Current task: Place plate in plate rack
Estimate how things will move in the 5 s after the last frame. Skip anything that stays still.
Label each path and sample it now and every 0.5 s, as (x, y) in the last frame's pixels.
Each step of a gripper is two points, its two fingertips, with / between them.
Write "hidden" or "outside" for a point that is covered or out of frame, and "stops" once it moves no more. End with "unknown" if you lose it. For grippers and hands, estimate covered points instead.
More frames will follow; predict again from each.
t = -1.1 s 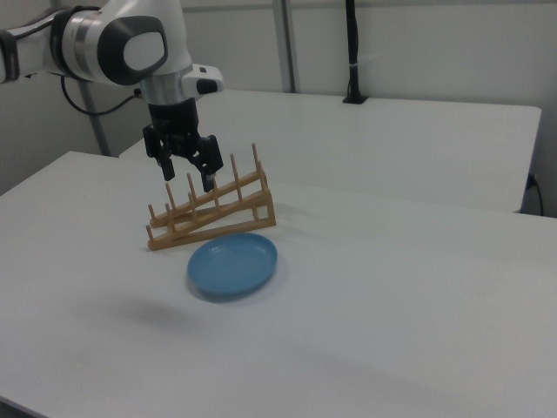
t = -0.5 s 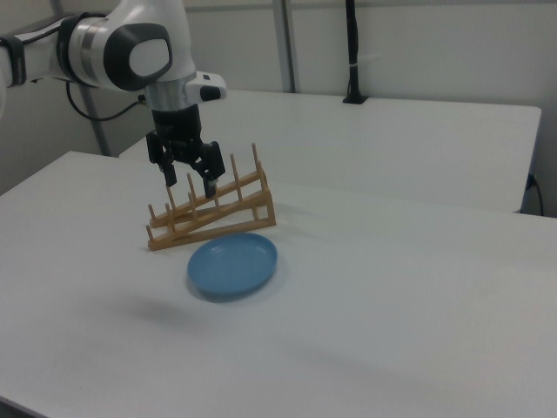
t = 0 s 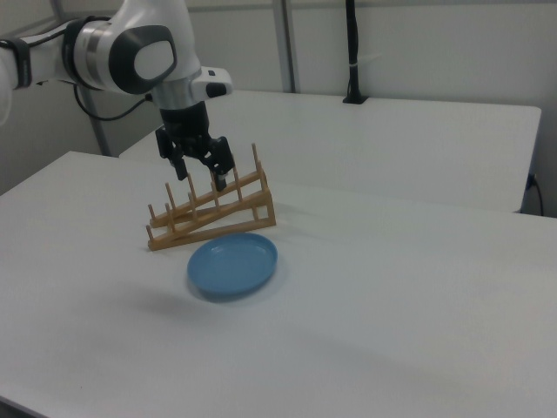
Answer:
blue plate: (232, 265) (232, 265) (232, 265) (233, 265) (233, 265) (234, 265) (234, 260) (235, 236) (236, 212) (234, 180) (230, 141)
gripper: (221, 189)/(186, 180) (258, 206)/(222, 193) (293, 257)/(258, 245) (294, 279)/(264, 267) (284, 281)/(259, 269) (281, 280)/(265, 272) (275, 274)/(273, 273) (274, 266)/(272, 265) (277, 235)/(275, 235) (290, 147)/(288, 147) (280, 90)/(278, 91)

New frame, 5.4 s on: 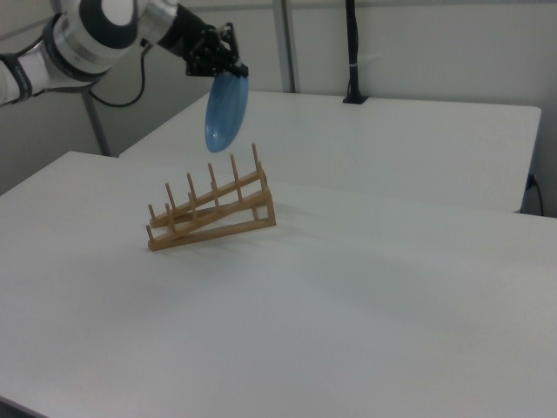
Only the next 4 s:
blue plate: (226, 110) (218, 127) (211, 142) (205, 152) (204, 170) (204, 176) stops
gripper: (248, 73)/(247, 75) (213, 77)/(212, 78) (217, 107)/(216, 109) (209, 113)/(208, 115) (204, 131)/(203, 133) (208, 124)/(196, 144) (179, 131)/(159, 138) (166, 137)/(141, 126) (184, 162)/(153, 150)

